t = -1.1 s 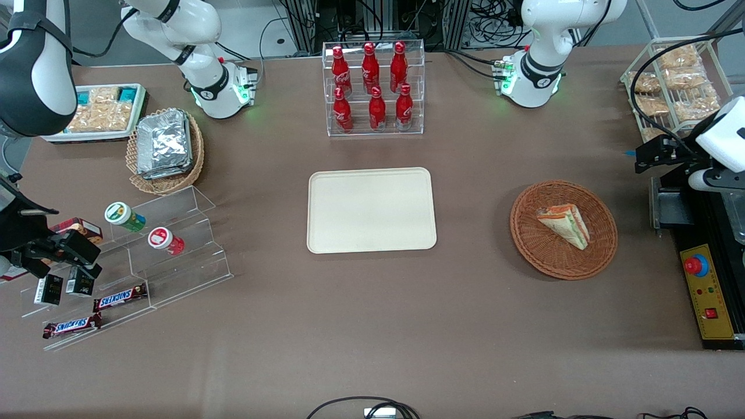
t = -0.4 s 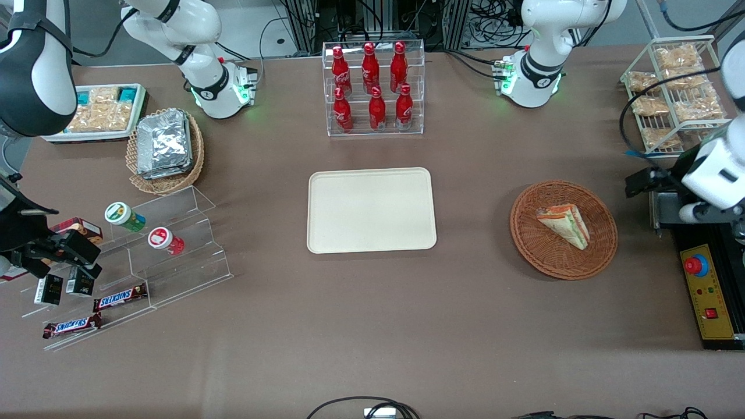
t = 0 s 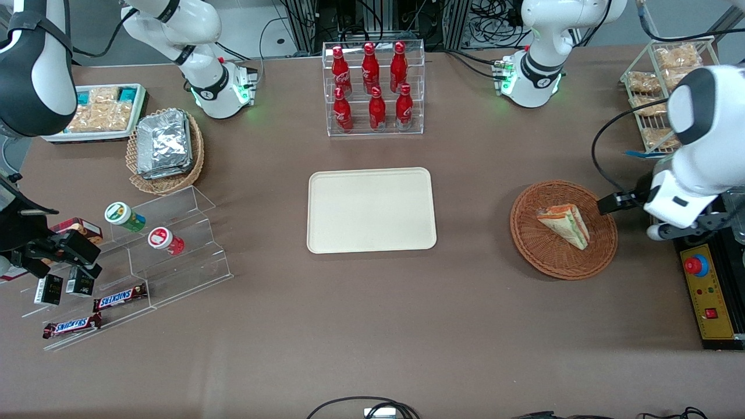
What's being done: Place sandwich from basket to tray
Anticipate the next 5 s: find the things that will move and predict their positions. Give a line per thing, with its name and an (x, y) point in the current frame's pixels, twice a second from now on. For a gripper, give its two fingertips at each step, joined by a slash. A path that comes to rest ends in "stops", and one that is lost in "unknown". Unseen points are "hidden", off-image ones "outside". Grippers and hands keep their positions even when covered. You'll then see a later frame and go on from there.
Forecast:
triangular sandwich: (566, 225) (566, 225) (566, 225) (566, 225) (566, 225) (566, 225) (567, 223) (557, 223) (519, 225) (469, 213) (431, 204)
gripper: (601, 212)/(640, 203) (578, 217)/(608, 203) (568, 220)/(593, 203) (560, 223)/(584, 205) (555, 226)/(577, 208) (557, 224)/(570, 213) (564, 219)/(572, 213) (556, 213)/(563, 209) (506, 212)/(514, 210) (457, 199)/(464, 199) (425, 188)/(432, 189)

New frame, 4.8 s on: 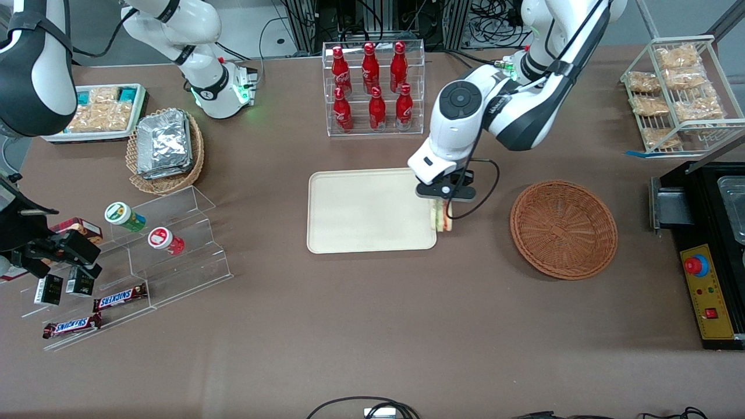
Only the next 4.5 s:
triangular sandwich: (441, 207) (418, 200) (407, 204) stops
gripper: (438, 191)/(445, 192) (414, 187)/(421, 188) (403, 193)/(409, 194) (403, 191)/(408, 192) (400, 190)/(411, 191) (390, 198)/(420, 197) (419, 237)/(453, 229) (474, 253)/(509, 237) (501, 249)/(537, 231) (561, 219)/(604, 206)

